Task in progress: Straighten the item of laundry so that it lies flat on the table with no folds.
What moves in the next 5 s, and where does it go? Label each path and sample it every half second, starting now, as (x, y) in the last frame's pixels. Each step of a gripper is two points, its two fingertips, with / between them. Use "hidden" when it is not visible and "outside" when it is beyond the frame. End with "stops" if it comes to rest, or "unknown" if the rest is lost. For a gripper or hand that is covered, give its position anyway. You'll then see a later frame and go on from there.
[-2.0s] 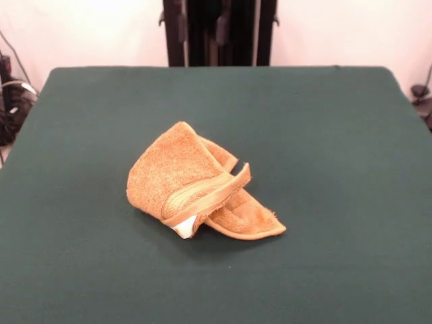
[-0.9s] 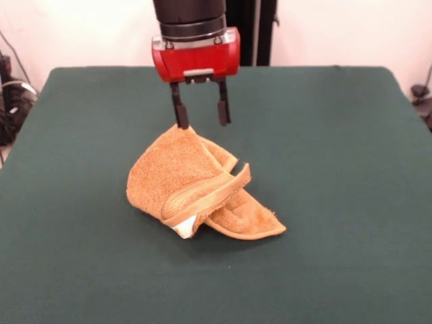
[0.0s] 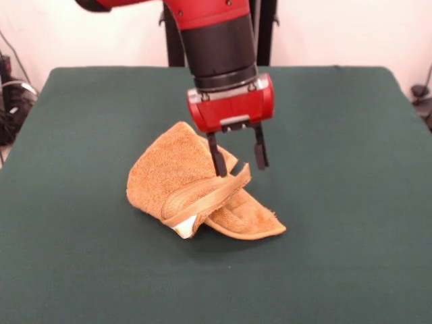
orange towel: (196, 185) (196, 185) (196, 186) (196, 187) (196, 187) (196, 187) (196, 185) (198, 184) (195, 185) (181, 185) (171, 189)
gripper: (262, 169)/(232, 175) (263, 180)/(235, 186) (263, 183)/(234, 189) (255, 189)/(242, 192) (247, 191)/(247, 191) (246, 191)/(246, 191) (237, 173)/(237, 173) (231, 154)/(231, 154) (220, 148)/(220, 148) (166, 141)/(166, 141) (139, 139)/(139, 139)

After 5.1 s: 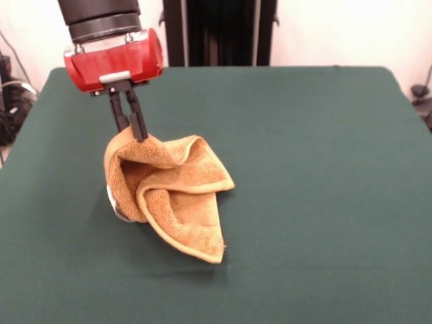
orange towel: (169, 190) (168, 192) (162, 186) (154, 177) (144, 163) (132, 148) (108, 148) (111, 159) (111, 160) stops
gripper: (138, 141)/(138, 141) (136, 145)/(136, 145) (122, 132)/(122, 132) (106, 117)/(106, 117) (99, 101)/(99, 101) (88, 87)/(88, 87) (57, 61)/(57, 61) (50, 53)/(50, 53) (56, 59)/(56, 59) (58, 57)/(58, 57) (81, 61)/(81, 61)

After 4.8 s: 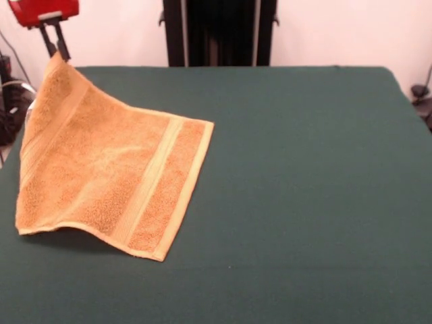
orange towel: (110, 161) (115, 167) (126, 164) (148, 147) (156, 141) (155, 139) (150, 133) (139, 127) (125, 123) (112, 122) (105, 122)
gripper: (68, 58)/(68, 58) (95, 67)/(95, 67) (134, 72)/(134, 72) (168, 62)/(168, 62) (171, 64)/(171, 64) (137, 63)/(137, 63) (109, 57)/(109, 57) (74, 51)/(74, 51) (43, 57)/(43, 57) (19, 70)/(19, 70) (11, 81)/(11, 81)

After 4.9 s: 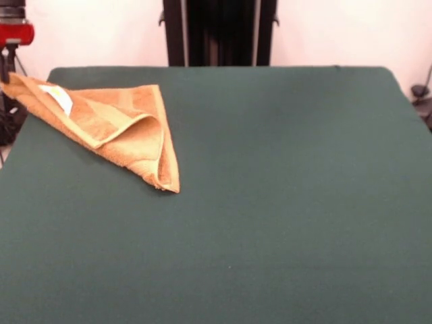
orange towel: (105, 122) (103, 121) (96, 118) (76, 107) (63, 100) (63, 99) (63, 98) (64, 96) (68, 96) (73, 92) (73, 87)
gripper: (12, 79)/(12, 79) (13, 84)/(13, 84) (6, 73)/(6, 73) outside outside (13, 44)/(13, 44) (24, 40)/(24, 40) (33, 30)/(33, 30) (54, 31)/(54, 31) (72, 25)/(72, 25) (73, 12)/(73, 12)

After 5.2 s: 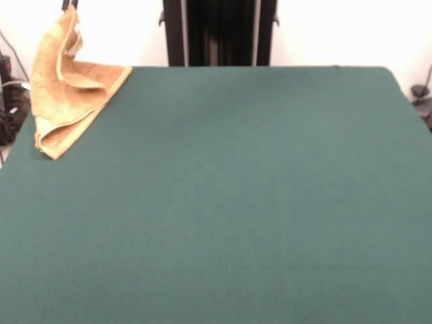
orange towel: (71, 85) (68, 82) (66, 78) (63, 70) (63, 66) (62, 65) (62, 67) (62, 75) (60, 78) stops
gripper: (70, 8)/(70, 8) outside outside outside outside outside outside outside outside outside outside

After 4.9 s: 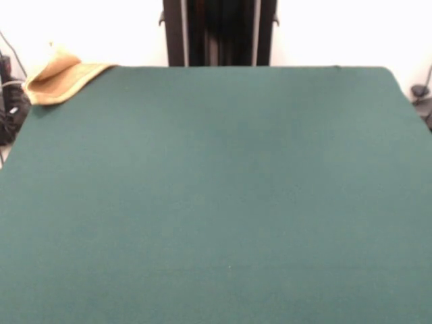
gripper: outside outside outside outside outside outside/(78, 2) (93, 22)/(69, 25) (89, 38)/(65, 42) (97, 50)/(74, 53) (102, 56)/(80, 59) (117, 70)/(97, 75)

